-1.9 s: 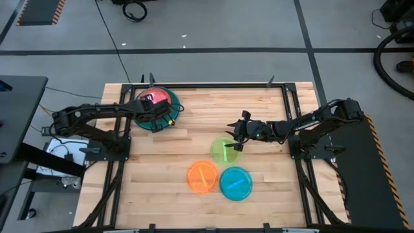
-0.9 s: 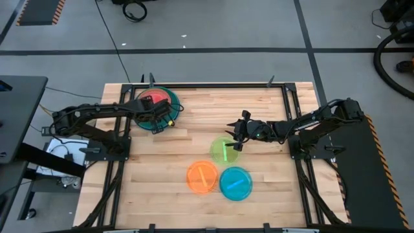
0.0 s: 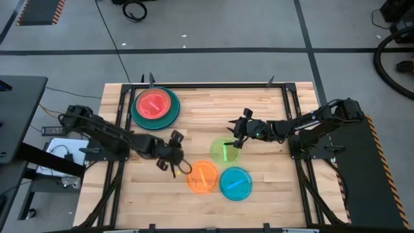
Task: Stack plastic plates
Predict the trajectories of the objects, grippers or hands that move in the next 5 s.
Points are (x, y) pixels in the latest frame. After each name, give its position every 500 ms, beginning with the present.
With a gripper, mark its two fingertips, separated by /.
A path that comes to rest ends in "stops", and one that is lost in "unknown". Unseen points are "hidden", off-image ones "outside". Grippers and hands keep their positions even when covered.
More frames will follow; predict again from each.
orange plastic plate: (202, 177) (202, 177) (202, 177) (202, 177) (202, 173) (200, 169) (191, 144) (168, 112) (160, 105) (157, 105) (153, 104)
robot's left gripper: (182, 147)/(179, 152) (188, 163)/(183, 169) (191, 172)/(184, 177) (192, 177)/(187, 181) (188, 180)/(188, 180) (188, 179)/(188, 179) (182, 157)/(182, 157) (168, 122)/(168, 122) (156, 112)/(156, 112) (156, 114)/(156, 114) (161, 102)/(164, 109)
robot's right gripper: (227, 127)/(229, 122) (227, 124)/(229, 118) (226, 122)/(228, 116) (226, 123)/(228, 118) (226, 124)/(228, 119) (226, 125)/(228, 119) (226, 125)/(228, 119) (224, 128)/(226, 123) (223, 134)/(225, 129) stops

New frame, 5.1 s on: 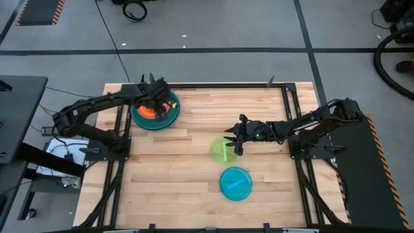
translucent lime green plate: (225, 151) (225, 151) (225, 151) (225, 151) (225, 151) (225, 151) (223, 148) (215, 136) (198, 123) (175, 109) (154, 103)
robot's left gripper: (161, 102)/(164, 109) (188, 120)/(187, 128) (204, 137)/(200, 143) (213, 148)/(208, 152) (214, 150)/(209, 154) (215, 152)/(210, 155) (212, 154)/(211, 154) (206, 148)/(206, 148) (192, 134)/(192, 134) (170, 117)/(170, 117) (155, 109)/(155, 110)
robot's right gripper: (224, 137)/(225, 131) (227, 138)/(228, 133) (238, 139)/(240, 134) (243, 145)/(245, 140) (239, 148)/(241, 143) (238, 149)/(240, 144) (239, 147)/(241, 142) (238, 137)/(241, 132) (232, 133)/(235, 128) (229, 131)/(231, 125) (229, 131)/(231, 125)

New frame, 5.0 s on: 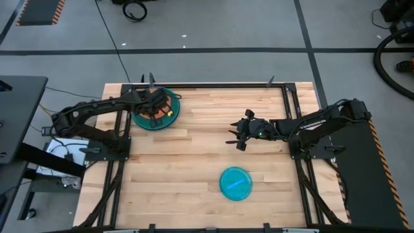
robot's left gripper: (155, 109)/(155, 110) (156, 110)/(156, 110) (158, 112)/(158, 114) (161, 103)/(164, 109) (155, 110)/(157, 116) (156, 111)/(158, 117) (158, 108)/(159, 114) (160, 107)/(161, 113) (161, 108)/(162, 113) (161, 106)/(162, 111) (179, 114)/(179, 119)

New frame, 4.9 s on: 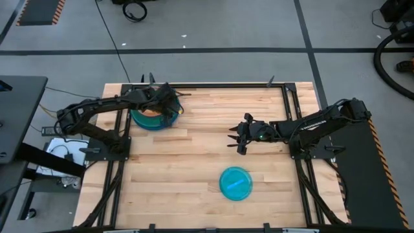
robot's left gripper: (173, 108)/(174, 114) (194, 134)/(192, 139) (200, 139)/(197, 145) (208, 149)/(205, 154) (215, 162)/(211, 166) (216, 178)/(212, 182) (216, 186)/(211, 189) (220, 182)/(216, 185) (218, 181)/(213, 184) stops
robot's right gripper: (228, 136)/(229, 130) (236, 151)/(236, 146) (240, 173)/(240, 167) (247, 176)/(249, 171) (251, 179)/(252, 174) (251, 174)/(253, 169) (247, 169)/(249, 164) (242, 161)/(244, 156) stops

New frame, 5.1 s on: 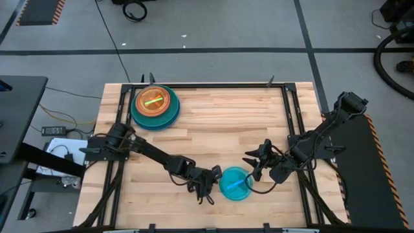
translucent blue plate: (235, 183) (234, 182) (233, 180) (231, 174) (221, 161) (198, 139) (177, 123) (164, 112) (154, 102) (153, 100) (152, 99)
robot's left gripper: (218, 183)/(213, 186) (223, 183)/(218, 185) (218, 184)/(217, 185) (217, 183)/(216, 183) (209, 170)/(209, 170) (190, 152)/(190, 152) (177, 137)/(177, 137) (165, 126)/(165, 126) (158, 115)/(158, 115) (158, 109)/(158, 109) (156, 106)/(159, 111)
robot's right gripper: (243, 159)/(245, 153) (243, 159)/(245, 154) (242, 159)/(245, 154) (243, 160)/(245, 155) (242, 158)/(245, 152) (236, 152)/(238, 147) (230, 144)/(232, 138) stops

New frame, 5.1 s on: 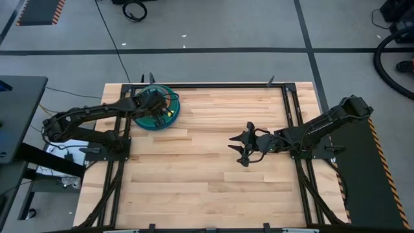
robot's left gripper: (159, 105)/(161, 110) (173, 111)/(175, 115) (177, 116)/(178, 121) (166, 117)/(167, 122) (158, 122)/(158, 125) (160, 130)/(160, 131) stops
robot's right gripper: (228, 145)/(229, 139) (238, 140)/(239, 135) (250, 128)/(251, 125) (265, 118)/(266, 115) (264, 117)/(265, 114) (262, 119)/(263, 116) stops

